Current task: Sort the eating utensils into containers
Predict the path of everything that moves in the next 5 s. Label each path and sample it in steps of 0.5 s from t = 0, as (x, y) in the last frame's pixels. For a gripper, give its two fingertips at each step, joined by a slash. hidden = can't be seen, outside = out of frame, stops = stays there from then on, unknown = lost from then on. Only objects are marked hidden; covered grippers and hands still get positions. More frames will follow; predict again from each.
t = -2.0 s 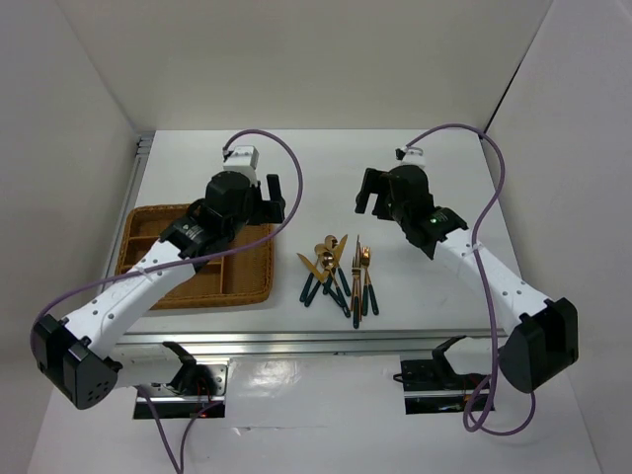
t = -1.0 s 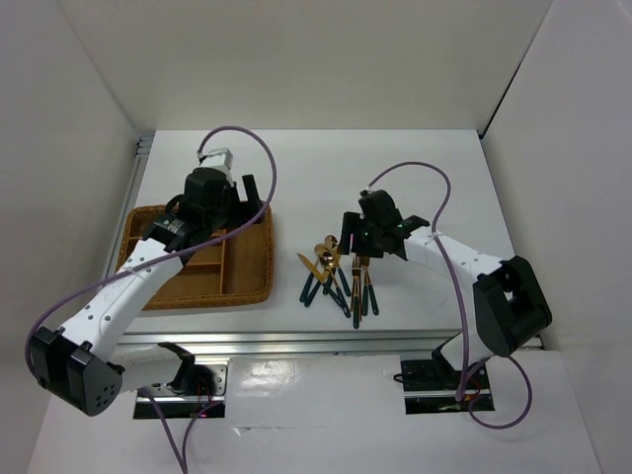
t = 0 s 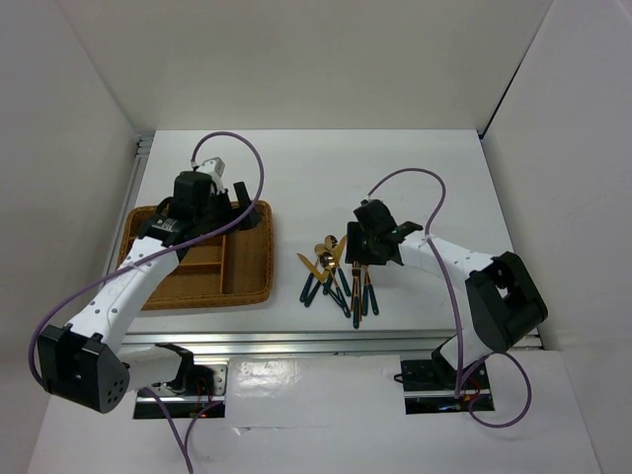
gold fork with green handle: (357, 294) (356, 293) (356, 292) (355, 288) (348, 273) (348, 265) (355, 268) (368, 282) stops
robot's left gripper: (230, 223)/(259, 217) (231, 225)/(259, 220) (233, 226)/(261, 221) (261, 236)/(286, 236) (308, 267)/(327, 275) (337, 270)/(353, 278) (348, 274)/(353, 276) (342, 274)/(355, 281) (340, 285)/(354, 293) (341, 290)/(355, 299) (328, 259)/(348, 269)
robot's right gripper: (347, 260)/(365, 261) (352, 265)/(365, 265) (354, 259)/(361, 259) (353, 255)/(359, 255) (349, 239)/(355, 239) (349, 232)/(355, 232) (352, 230)/(352, 230) (367, 239)/(371, 239) (381, 246)/(385, 247) (381, 259)/(386, 260) (367, 277)/(371, 279)

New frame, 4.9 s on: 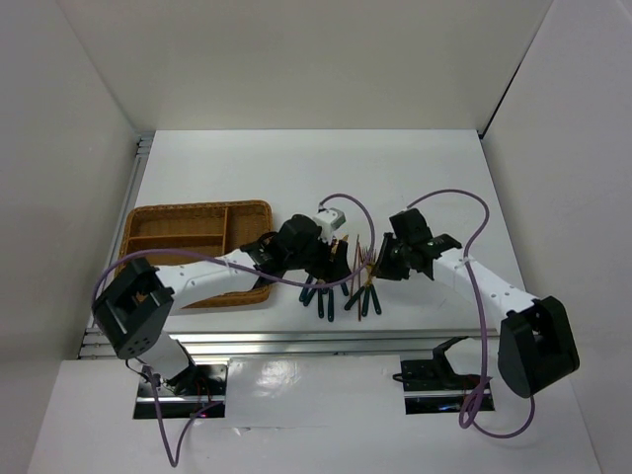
gold fork with green handle: (367, 284) (367, 284) (367, 284) (364, 281) (348, 249) (335, 239) (329, 237) (315, 227) (267, 213) (232, 229) (201, 227)
robot's left gripper: (333, 264)/(351, 275) (295, 249)/(318, 256) (282, 248)/(304, 253) (286, 251)/(308, 256) (303, 279)/(317, 287) (321, 273)/(334, 279) (328, 272)/(333, 273) (322, 269)/(326, 269) (279, 243)/(283, 242) (246, 264)/(251, 262) (224, 254)/(228, 250)
robot's right gripper: (372, 273)/(376, 274) (355, 290)/(362, 292) (353, 289)/(362, 292) (356, 290)/(358, 291) (345, 261)/(347, 262) (330, 255)/(332, 256) (323, 254)/(325, 254) (321, 250)/(331, 252) (328, 235)/(345, 239) (326, 245)/(343, 248) (329, 245)/(346, 248)

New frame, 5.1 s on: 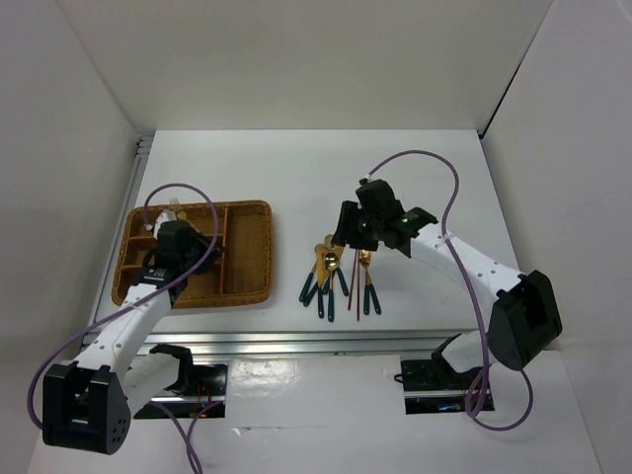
gold fork with green handle: (194, 227) (172, 226) (171, 229) (182, 233) stops
gold fork with green handle: (366, 280) (366, 280) (366, 280) (366, 280) (366, 280) (366, 280) (366, 280) (366, 280) (366, 280) (365, 271) (357, 235)
robot's left gripper: (219, 251)/(222, 247) (206, 237)/(208, 232) (204, 223)/(204, 218) (202, 229)/(202, 221) (206, 218)/(207, 195) (239, 203)/(258, 186) (253, 225)/(277, 218) (253, 229)/(278, 223) (250, 230)/(276, 223) (266, 239)/(290, 236) (312, 262)/(327, 264)
robot's right gripper: (333, 241)/(350, 244) (344, 233)/(359, 237) (350, 240)/(364, 243) (351, 240)/(366, 243) (350, 240)/(368, 244) (360, 253)/(375, 257) (359, 280)/(372, 283) (358, 284)/(369, 287) (361, 291)/(370, 293) (364, 287)/(367, 287) (355, 246)/(358, 247)

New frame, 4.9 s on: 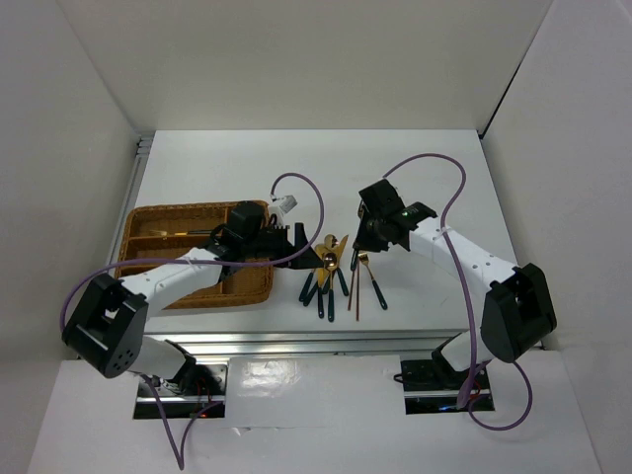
gold fork with green handle: (357, 235) (351, 232) (348, 231) (334, 226) (244, 197) (175, 210) (172, 220) (180, 224) stops
robot's left gripper: (307, 261)/(323, 263) (336, 269)/(350, 270) (351, 260)/(356, 260) (348, 259)/(351, 259) (285, 224)/(288, 222) (206, 212)/(208, 207) (197, 226)/(197, 221) (197, 226)/(197, 208) (199, 200)/(210, 181) (211, 193)/(229, 181) (212, 200)/(231, 189)
robot's right gripper: (356, 246)/(359, 247) (346, 244)/(349, 245) (345, 243)/(348, 244) (342, 241)/(352, 244) (349, 230)/(362, 234) (364, 254)/(377, 258) (368, 264)/(382, 268) (368, 266)/(382, 270) (373, 275)/(384, 278) (375, 279)/(385, 281) (373, 281)/(380, 281)

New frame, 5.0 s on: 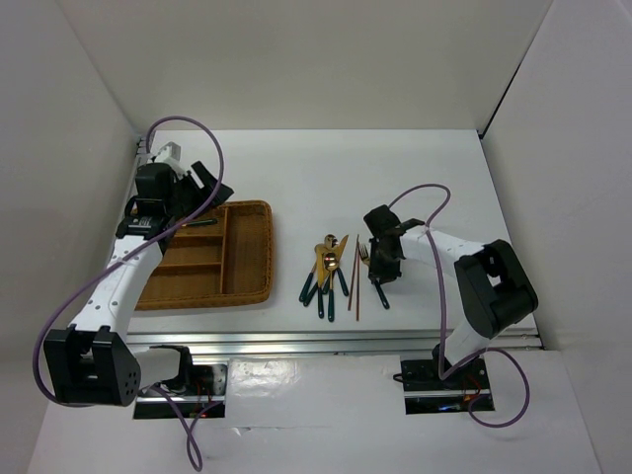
gold fork with green handle: (374, 276) (369, 265) (351, 237) (340, 229) (337, 226) (297, 216) (194, 205) (173, 222) (175, 227) (183, 229) hidden
robot's left gripper: (212, 200)/(231, 190) (250, 212)/(264, 206) (326, 261)/(336, 259) (342, 255)/(350, 253) (344, 255)/(347, 254) (311, 243)/(314, 241) (220, 214)/(222, 210) (194, 219)/(194, 214) (194, 226)/(194, 215) (196, 220)/(197, 203) (237, 207)/(248, 197)
robot's right gripper: (373, 281)/(380, 281) (371, 277)/(373, 278) (350, 236)/(352, 237) (337, 235)/(339, 235) (335, 232)/(338, 233) (335, 218)/(350, 222) (350, 232)/(367, 236) (350, 239)/(366, 242) (350, 241)/(365, 245) (349, 252)/(363, 255) (341, 263)/(353, 264)

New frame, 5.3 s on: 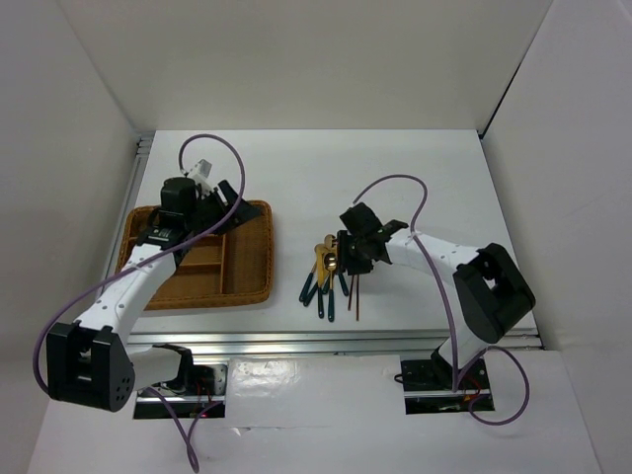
gold spoon with green handle: (338, 266) (337, 266) (338, 263) (338, 249) (336, 228) (335, 221) (331, 219) (274, 205) (187, 221) (161, 255) (161, 255)
robot's left gripper: (246, 219)/(260, 211) (245, 226)/(260, 218) (250, 230)/(264, 223) (297, 249)/(306, 250) (322, 262)/(332, 264) (332, 253)/(338, 254) (335, 250)/(338, 250) (285, 232)/(288, 231) (209, 236)/(210, 231) (191, 257)/(191, 251) (192, 247)/(192, 241)
robot's right gripper: (337, 271)/(348, 272) (337, 278)/(346, 277) (337, 275)/(340, 275) (339, 254)/(342, 254) (335, 239)/(338, 240) (330, 238)/(334, 238) (329, 235)/(335, 237) (327, 221)/(340, 224) (327, 228)/(340, 231) (329, 241)/(342, 243) (329, 247)/(341, 249)

